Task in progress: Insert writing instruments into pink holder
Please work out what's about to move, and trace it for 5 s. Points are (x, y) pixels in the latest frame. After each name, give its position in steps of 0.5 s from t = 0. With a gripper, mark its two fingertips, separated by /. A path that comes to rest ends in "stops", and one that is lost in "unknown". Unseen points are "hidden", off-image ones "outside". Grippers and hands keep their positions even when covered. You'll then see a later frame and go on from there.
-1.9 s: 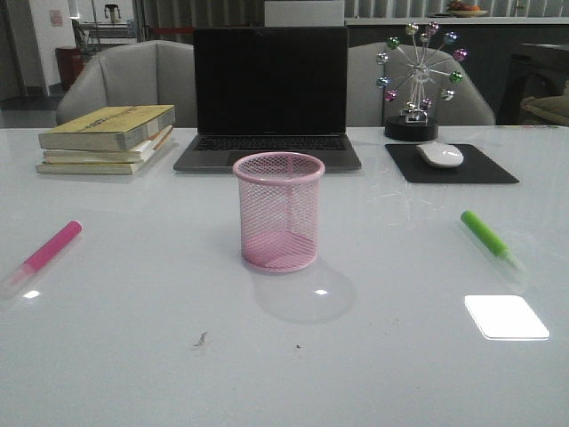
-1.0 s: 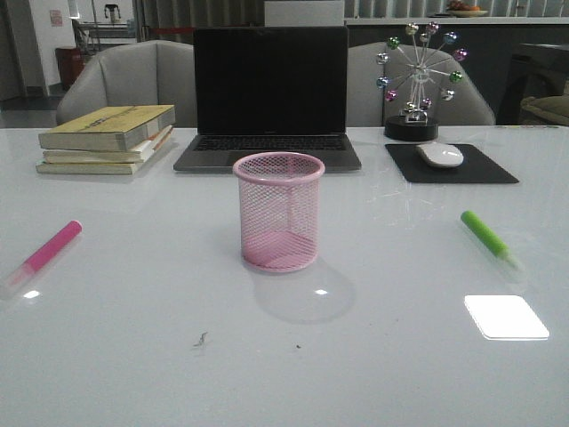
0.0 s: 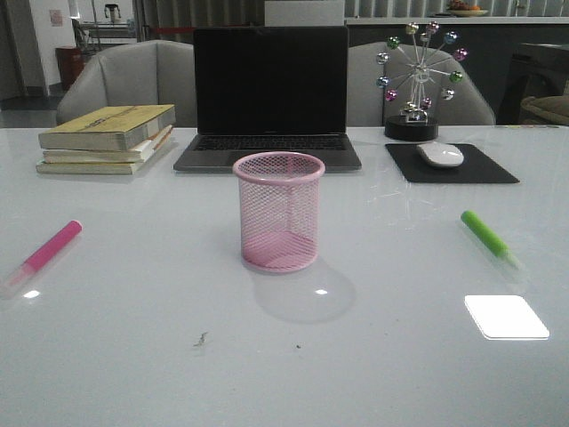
green highlighter pen: (493, 242) (493, 242) (493, 242) (493, 242) (493, 242) (493, 242) (493, 242) (497, 241) (477, 160) (377, 56) (292, 51)
robot's right gripper: outside outside outside outside (561, 90)/outside (486, 154)/(527, 153) (473, 230)/(512, 228) (477, 241)/(502, 240) (456, 184)/(479, 182) outside (272, 47)/(296, 47)

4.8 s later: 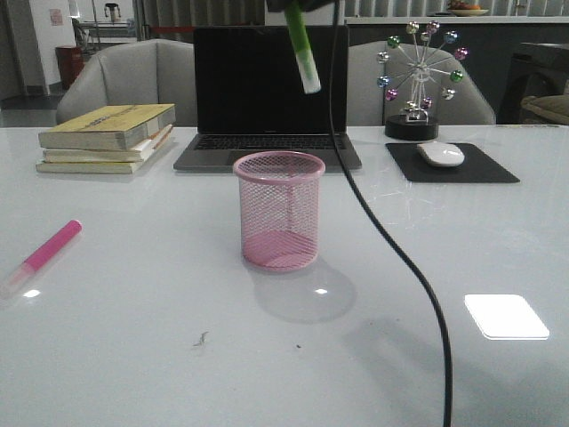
green highlighter pen: (298, 33) (284, 78) (274, 122) (274, 174) (273, 196) stops
robot's left gripper: outside outside outside outside outside outside outside outside outside outside (21, 132)/(60, 131)
robot's right gripper: (276, 6)/(301, 7) (261, 80)/(284, 77) (254, 94)/(276, 91) (272, 87)/(306, 81) outside outside outside outside outside outside outside

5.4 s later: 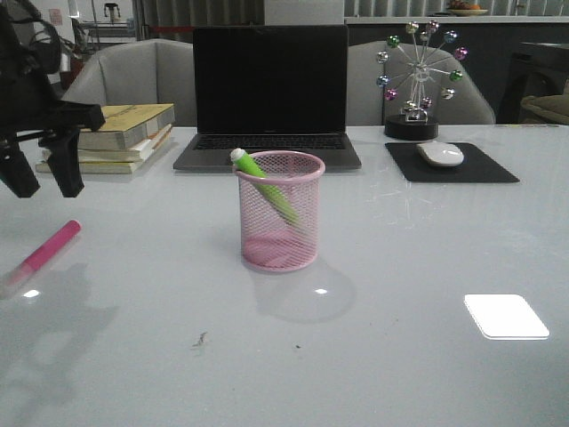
pink highlighter pen: (42, 257) (42, 257) (42, 257) (47, 254) (134, 135) (207, 64) (268, 77) (282, 116) (285, 159) (290, 196) (290, 196)
robot's left gripper: (35, 191)/(72, 190) (39, 235)/(75, 234) (39, 251)/(73, 251) (57, 250)/(75, 249) (136, 114)/(152, 114) (222, 9)/(239, 7) (292, 30)/(311, 27) (285, 92)/(304, 90) (277, 98)/(312, 96) (233, 19)/(269, 13) outside

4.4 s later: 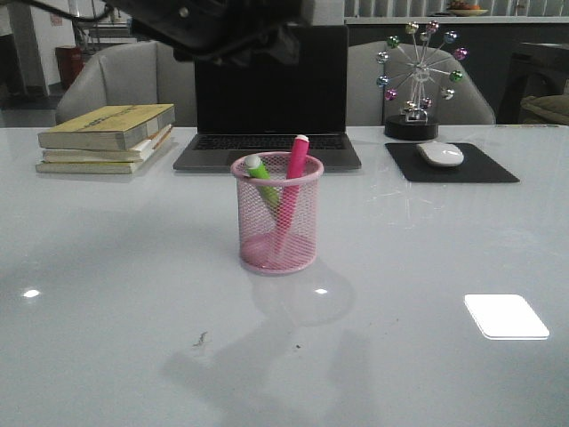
robot's left gripper: (253, 52)/(290, 48) outside outside outside outside stops

